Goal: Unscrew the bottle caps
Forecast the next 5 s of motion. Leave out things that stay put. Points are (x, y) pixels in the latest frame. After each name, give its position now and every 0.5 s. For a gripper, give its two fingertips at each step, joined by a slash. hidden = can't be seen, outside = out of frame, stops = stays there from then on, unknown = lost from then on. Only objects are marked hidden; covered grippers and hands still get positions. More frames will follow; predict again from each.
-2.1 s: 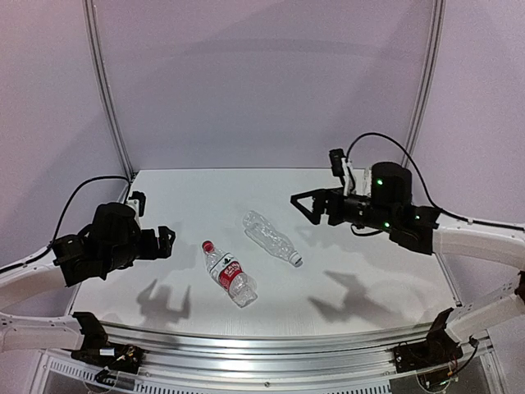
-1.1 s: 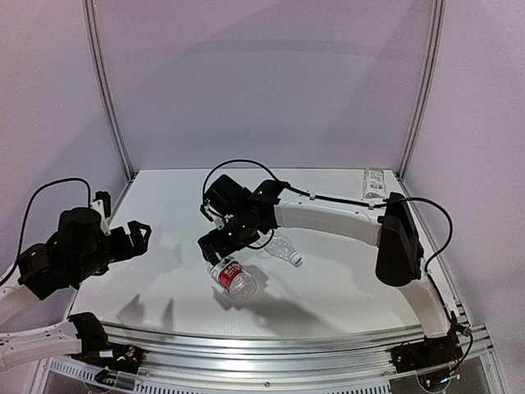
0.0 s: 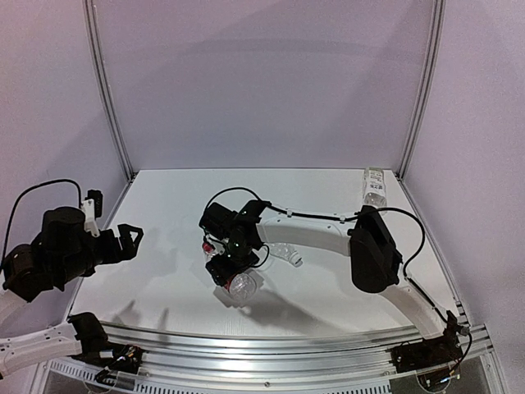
clear bottle with red label: (231, 275) (236, 273) (245, 265) (251, 268) (255, 267) (255, 272) (254, 275) (255, 276) (254, 272) (253, 273) (251, 282)
red bottle cap: (208, 246) (211, 244) (220, 231) (226, 231) (230, 230) (230, 234) (227, 239) (229, 240) (229, 238) (229, 238) (226, 247)
left gripper: (143, 230)/(126, 225) (146, 227)/(126, 223) (171, 234)/(149, 231) (211, 230)/(197, 221) (221, 229)/(211, 220) (228, 229)/(218, 222) (234, 233)/(226, 226) (235, 233)/(230, 227) (236, 231)/(223, 226) (228, 230)/(207, 222) (223, 239)/(204, 227)
right gripper: (218, 284)/(236, 268) (228, 287)/(245, 271) (239, 278)/(258, 266) (244, 280)/(265, 269) (247, 280)/(269, 270) (245, 286)/(269, 274) (245, 290)/(268, 278) (245, 290)/(269, 278) (246, 285)/(267, 274) (245, 285)/(266, 275) (243, 294)/(266, 283)

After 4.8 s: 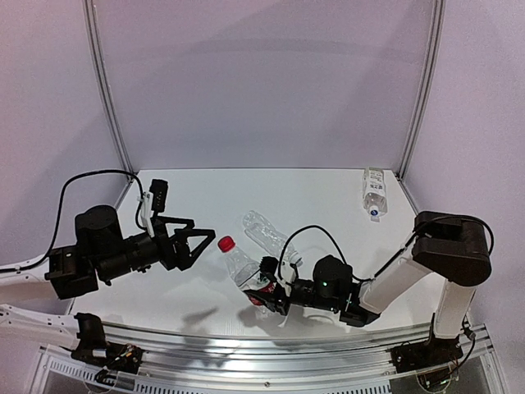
clear bottle with red label: (251, 278) (252, 289) (253, 288) (255, 287) (253, 280) (245, 270) (242, 277) (248, 290) (249, 299) stops
red bottle cap: (226, 244) (224, 253) (226, 252) (228, 251) (227, 246) (220, 236) (215, 244) (222, 253) (223, 263) stops
left gripper: (215, 233)/(194, 222) (239, 249)/(224, 236) (237, 245)/(230, 237) (241, 245)/(234, 238) (242, 238)/(235, 233) (230, 227)/(217, 222) (220, 226)/(197, 221) (208, 241)/(189, 229) (225, 256)/(210, 239) (234, 255)/(223, 241) (236, 256)/(229, 245)
right gripper: (244, 291)/(266, 280) (242, 299)/(266, 289) (243, 299)/(267, 288) (244, 299)/(268, 288) (244, 293)/(266, 281) (240, 281)/(260, 270) (237, 286)/(257, 276) (237, 298)/(262, 289) (239, 309)/(263, 298) stops

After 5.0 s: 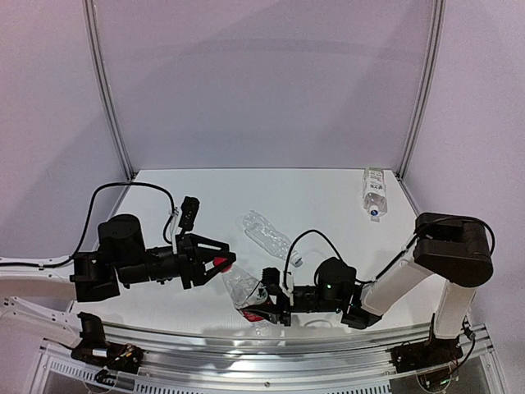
clear bottle with red label: (249, 299) (251, 285) (248, 274) (245, 285) (246, 298) (245, 300) (247, 292) (249, 279) (251, 280) (250, 288) (248, 296)
red bottle cap: (222, 263) (228, 248) (225, 237) (220, 249) (221, 262) (219, 264) (222, 256) (226, 241) (228, 241) (226, 250) (223, 258)
left gripper: (236, 256)/(229, 245) (241, 239)/(232, 233) (237, 230)/(220, 224) (223, 229)/(197, 223) (223, 247)/(204, 232) (234, 258)/(222, 245) (237, 249)/(228, 242) (235, 234)/(217, 229) (230, 235)/(204, 230) (230, 243)/(209, 235) (235, 252)/(220, 241)
right gripper: (239, 309)/(263, 298) (240, 296)/(265, 286) (243, 283)/(262, 274) (238, 294)/(259, 284) (236, 307)/(261, 297) (235, 309)/(260, 299) (237, 302)/(261, 292) (241, 290)/(262, 279) (242, 289)/(264, 279) (241, 298)/(264, 287) (239, 305)/(263, 295)

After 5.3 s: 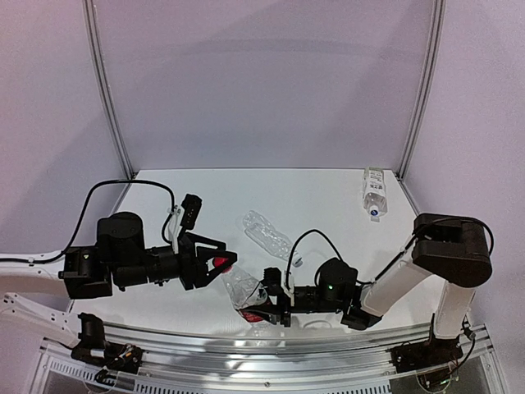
clear bottle with red label: (247, 300) (247, 296) (244, 276) (240, 272) (238, 271) (241, 270) (244, 268) (249, 269) (253, 269) (256, 269) (261, 268)
red bottle cap: (221, 263) (222, 259) (221, 239) (214, 236) (201, 231) (187, 228) (174, 226) hidden hidden (197, 269) (197, 269)
left gripper: (237, 256)/(226, 245) (238, 252)/(230, 245) (232, 230)/(216, 225) (224, 227)/(209, 221) (213, 223)/(196, 217) (199, 220)/(181, 215) (186, 220)/(169, 215) (189, 238)/(176, 232) (192, 255)/(183, 248) (198, 265)/(187, 258) (203, 253)/(185, 248)
right gripper: (238, 309)/(262, 299) (238, 306)/(262, 296) (237, 287)/(258, 276) (235, 282)/(255, 271) (232, 279)/(252, 270) (235, 278)/(254, 269) (239, 278)/(258, 268) (244, 279)/(263, 269) (249, 281)/(268, 270) (251, 280)/(271, 270) (254, 278)/(275, 269)

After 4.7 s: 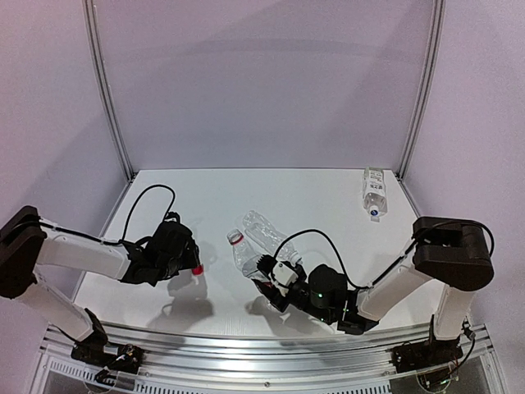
clear bottle with red label: (257, 268) (263, 268) (267, 270) (268, 274) (269, 277) (271, 277) (273, 277) (273, 276) (257, 271) (200, 236) (165, 229)
left gripper: (199, 267)/(187, 261) (206, 244)/(184, 239) (219, 238)/(193, 228) (243, 243)/(219, 228) (259, 238)/(238, 227) (263, 234)/(249, 227) (267, 234)/(251, 226) (268, 233)/(256, 226) (252, 226)/(241, 221) (191, 192)/(181, 188) (158, 191)/(150, 187)
right gripper: (251, 279)/(272, 269) (256, 278)/(278, 269) (257, 278)/(281, 270) (255, 281)/(281, 273) (256, 286)/(282, 277) (259, 285)/(285, 277) (260, 285)/(286, 277) (260, 286)/(288, 273) (259, 289)/(280, 259) (259, 287)/(279, 254) (259, 286)/(280, 253)

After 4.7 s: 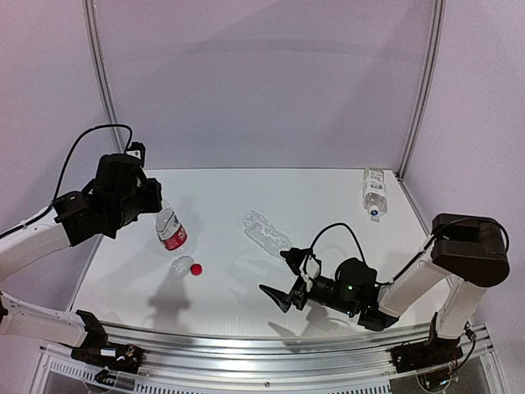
clear bottle with red label: (170, 227) (161, 231) (153, 234) stops
clear unlabelled bottle with white cap: (271, 238) (271, 238) (271, 238) (271, 238) (271, 238) (271, 238) (271, 238) (271, 238) (271, 238) (271, 239) (272, 219)
left gripper: (161, 185)/(154, 181) (155, 195)/(147, 192) (150, 205)/(140, 203) (149, 198)/(130, 194) (138, 186)/(126, 181) (156, 211)/(137, 207) (158, 209)/(136, 206) (143, 211)/(117, 207) (141, 213)/(111, 207) (141, 213)/(111, 207) (175, 227)/(149, 224)
right gripper: (259, 286)/(280, 253) (259, 286)/(280, 253) (259, 286)/(280, 253) (260, 287)/(280, 254) (258, 286)/(278, 253) (253, 259)/(275, 247) (274, 254)/(292, 244) (282, 262)/(301, 251) (283, 264)/(300, 254) (289, 265)/(300, 257) (294, 251)/(303, 244)

